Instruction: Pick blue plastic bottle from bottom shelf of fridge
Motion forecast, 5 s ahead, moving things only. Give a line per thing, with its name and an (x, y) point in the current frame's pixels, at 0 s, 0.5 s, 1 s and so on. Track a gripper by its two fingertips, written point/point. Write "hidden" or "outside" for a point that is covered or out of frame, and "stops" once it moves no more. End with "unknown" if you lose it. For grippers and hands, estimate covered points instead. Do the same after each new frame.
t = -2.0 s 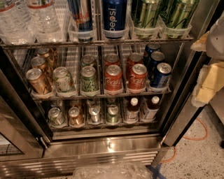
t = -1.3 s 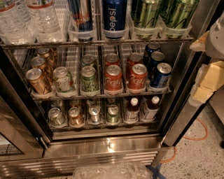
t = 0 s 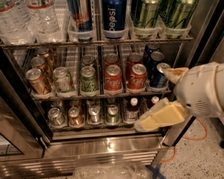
robot gripper: (135, 128)/(163, 71) (125, 136)/(154, 83) (122, 135)/(152, 81) (119, 139)/(153, 92) (117, 142)/(154, 102) (118, 141)/(158, 109) (126, 130)/(169, 108) (125, 131)/(169, 108) (123, 134)/(166, 110) (122, 139)/(164, 113) (116, 142)/(157, 118)

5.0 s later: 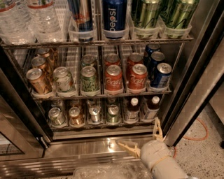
robot gripper: (116, 142)/(157, 118) (111, 143)/(150, 122) (109, 144)/(147, 124) (111, 141)/(149, 124) (117, 136)/(154, 122) (122, 135)/(157, 120) (126, 135)/(160, 119) (128, 132)/(163, 119) (131, 130)/(166, 119) (133, 128)/(167, 119) (136, 126)/(163, 119)

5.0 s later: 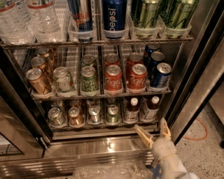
robot gripper: (136, 126)/(163, 119) (141, 123)/(157, 118) (139, 123)/(159, 118) (138, 124)/(159, 119) (139, 122)/(158, 118) (139, 120)/(158, 116) (137, 115)/(159, 111) (139, 111)/(160, 108) (141, 108)/(160, 106) stops

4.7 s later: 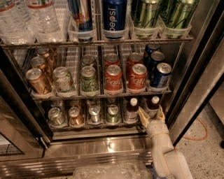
robot gripper: (139, 107)/(160, 106) (141, 106)/(159, 107) (143, 106)/(159, 107) (144, 106)/(160, 108) (144, 106)/(161, 108) (144, 105)/(162, 108) (145, 105)/(162, 108) (144, 105)/(163, 107) (144, 106)/(162, 107) (143, 108)/(161, 108) (141, 112)/(160, 108)

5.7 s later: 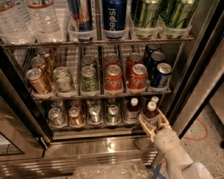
plastic bottle with white cap: (149, 115) (149, 115) (148, 116) (148, 117) (148, 118) (151, 120) (151, 121) (151, 120) (152, 120) (152, 119) (153, 118)
robot gripper: (140, 117)/(158, 109) (139, 118)/(157, 110) (138, 119)/(156, 110) (138, 120)/(155, 111) (139, 121)/(156, 113) (141, 123)/(159, 116) (141, 124)/(159, 117) (141, 124)/(160, 117) (142, 124)/(160, 116) stops

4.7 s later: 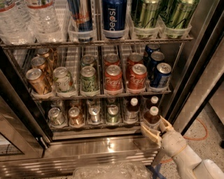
plastic bottle with white cap: (152, 119) (153, 118) (154, 119) (152, 118) (149, 117) (147, 117) (145, 117) (143, 118) (142, 120) (141, 121) (141, 121)
robot gripper: (142, 124)/(160, 116) (143, 124)/(162, 115) (144, 124)/(163, 115) (142, 123)/(160, 113) (139, 121)/(157, 110) (137, 121)/(155, 108) (135, 121)/(153, 108) (133, 124)/(149, 108) (133, 126)/(148, 109) (132, 128)/(146, 110) (132, 129)/(144, 110)

